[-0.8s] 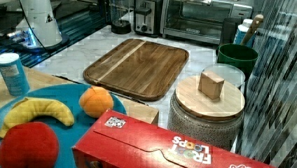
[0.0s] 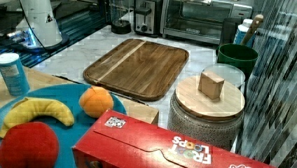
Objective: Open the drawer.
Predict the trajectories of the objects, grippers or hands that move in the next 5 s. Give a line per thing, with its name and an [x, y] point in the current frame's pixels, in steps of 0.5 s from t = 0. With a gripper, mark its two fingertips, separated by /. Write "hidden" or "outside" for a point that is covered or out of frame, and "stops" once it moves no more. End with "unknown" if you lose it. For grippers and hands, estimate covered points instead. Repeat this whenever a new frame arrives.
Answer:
wooden drawer with black handle: [66, 122] [66, 122] [66, 122] [66, 122] [66, 122] [66, 122] [66, 122] [66, 122] [66, 122] [70, 118] [77, 112]
robot gripper: outside outside outside [115, 31]/[141, 26] [108, 47]/[135, 42] [99, 68]/[125, 61] [90, 89]/[116, 81] [91, 93]/[118, 85] [93, 96]/[121, 89] [99, 93]/[126, 86] [107, 86]/[133, 79]

